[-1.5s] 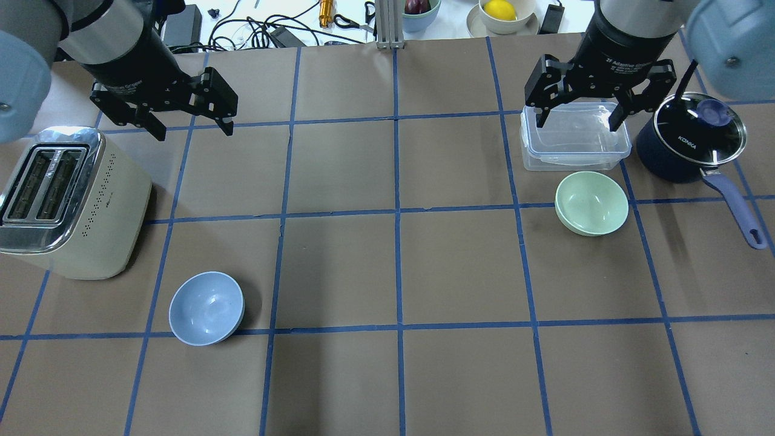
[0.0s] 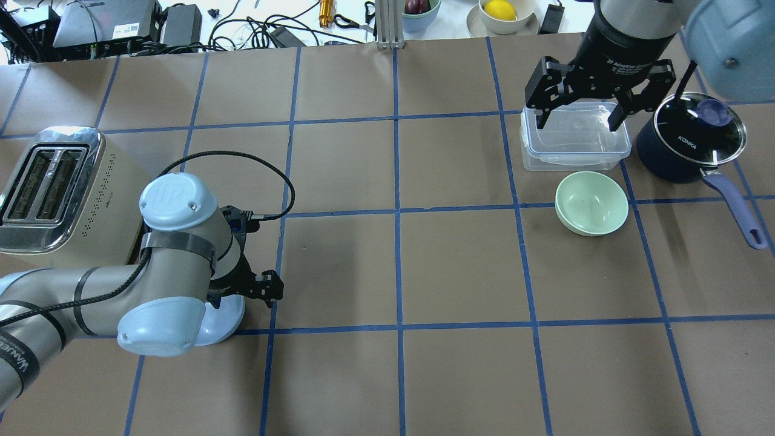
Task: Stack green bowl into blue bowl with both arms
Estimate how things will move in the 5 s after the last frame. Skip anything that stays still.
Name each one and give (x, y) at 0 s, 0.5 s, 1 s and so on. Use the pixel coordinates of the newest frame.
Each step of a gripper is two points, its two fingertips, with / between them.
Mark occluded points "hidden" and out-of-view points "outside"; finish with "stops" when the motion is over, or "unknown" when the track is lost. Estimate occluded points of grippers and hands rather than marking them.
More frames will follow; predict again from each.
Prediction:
blue bowl: (206, 308) (206, 308) (217, 303) (249, 241) (330, 190) (377, 174) (387, 173) (393, 173) stops
robot's left gripper: (221, 301)/(270, 300) (230, 314)/(268, 312) (250, 311)/(253, 311) (282, 241)/(285, 241) (371, 174)/(374, 174) (408, 165)/(410, 164) (414, 165)/(419, 164) (329, 132)/(364, 128) (197, 112)/(250, 110) (152, 136)/(214, 130) (173, 128)/(234, 122)
robot's right gripper: (543, 122)/(609, 125) (543, 122)/(609, 125) (542, 124)/(608, 127) (542, 125)/(608, 128) (542, 125)/(608, 128) (542, 126)/(607, 129) (541, 127)/(607, 129) (545, 135)/(608, 137) (591, 180)/(647, 185) (611, 198)/(660, 206) (605, 206)/(641, 211)

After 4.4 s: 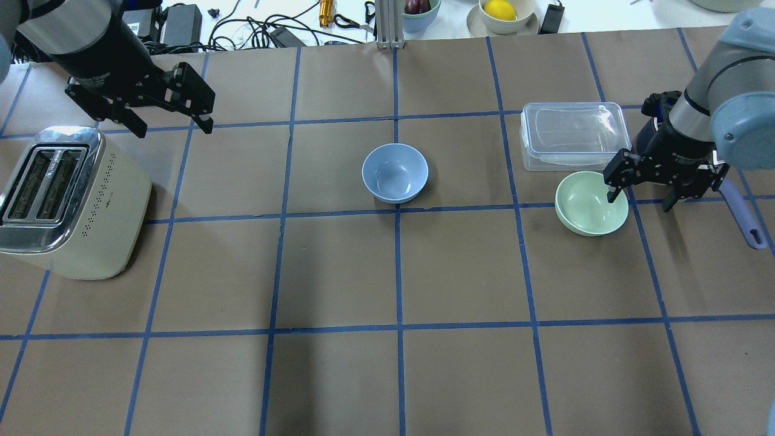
green bowl: (591, 203) (591, 203) (589, 201) (578, 191) (512, 168) (439, 153) (399, 156) (395, 164) stops
robot's left gripper: (149, 131)/(210, 127) (173, 131)/(235, 124) stops
robot's right gripper: (612, 197)/(663, 206) (605, 204)/(645, 210) (615, 211)/(623, 213) (612, 200)/(614, 201) (550, 181)/(552, 182) (470, 165)/(473, 166) (430, 164)/(433, 165) (425, 169)/(430, 170) (421, 157)/(451, 165) (451, 119)/(487, 122) (491, 104)/(532, 98)

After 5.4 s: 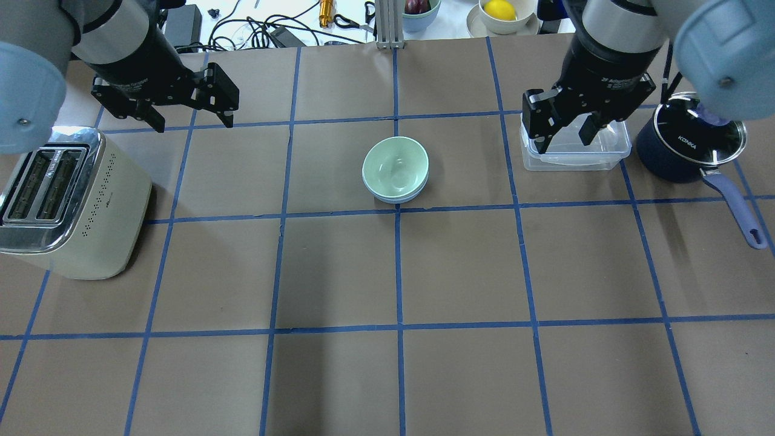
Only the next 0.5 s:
robot's right gripper: (541, 144)/(580, 137) (562, 147)/(605, 145)

